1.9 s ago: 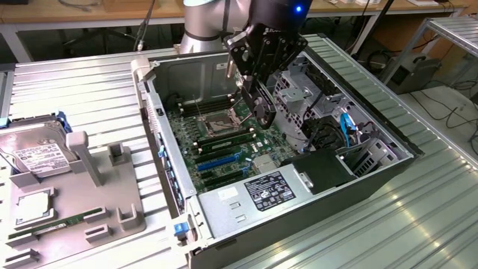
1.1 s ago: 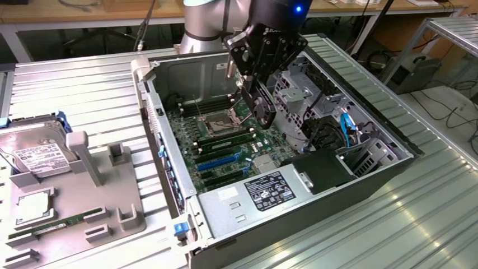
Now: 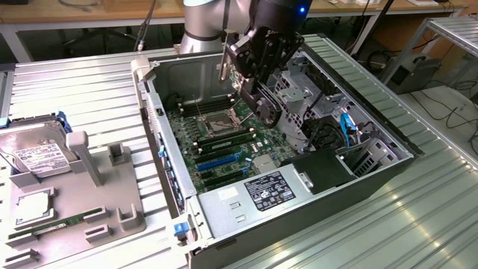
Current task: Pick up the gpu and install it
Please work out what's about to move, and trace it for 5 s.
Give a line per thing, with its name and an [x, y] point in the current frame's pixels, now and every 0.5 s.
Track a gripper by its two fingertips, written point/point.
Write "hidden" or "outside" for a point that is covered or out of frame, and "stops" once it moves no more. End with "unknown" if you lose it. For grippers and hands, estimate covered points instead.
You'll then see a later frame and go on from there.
graphics card with black fan: [253, 96] [252, 95] [251, 95] [249, 94] [249, 95] [248, 95] [247, 96] [247, 98] [246, 99] [245, 101] [244, 104]
gripper: [257, 88]/[250, 91] [257, 89]/[250, 92] [256, 89]/[250, 93] [255, 90]/[251, 94] [255, 91]/[251, 96] [255, 91]/[252, 97] [254, 92]/[253, 98] [254, 93]/[253, 99] [253, 94]/[253, 100] [252, 95]/[253, 101] [250, 99]/[253, 105]

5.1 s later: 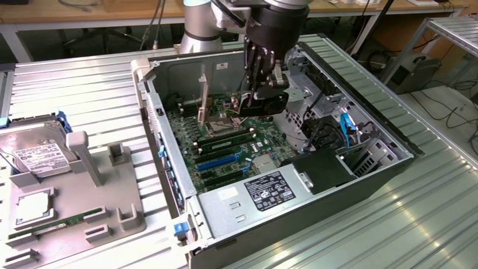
graphics card with black fan: [243, 105] [241, 110] [234, 116] [229, 123] [226, 129] [223, 134] [222, 137] [221, 141] [220, 144] [219, 147] [218, 148]
gripper: [250, 99]/[253, 106] [248, 103]/[251, 109] [238, 108]/[242, 115] [234, 115]/[237, 121] [232, 121]/[235, 128] [230, 126]/[233, 132] [227, 131]/[230, 138] [226, 135]/[229, 142] [225, 139]/[228, 145] [223, 142]/[227, 148] [223, 143]/[226, 149]

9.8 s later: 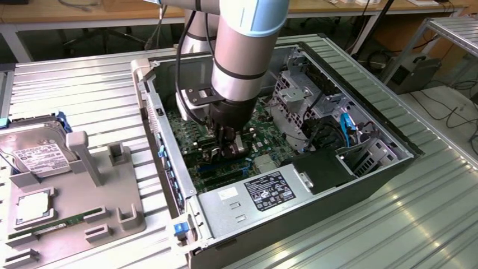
gripper: [219, 151]/[222, 157] [219, 149]/[223, 159] [219, 145]/[224, 155] [220, 141]/[224, 150] [220, 143]/[221, 145] [217, 143]/[217, 143] stops

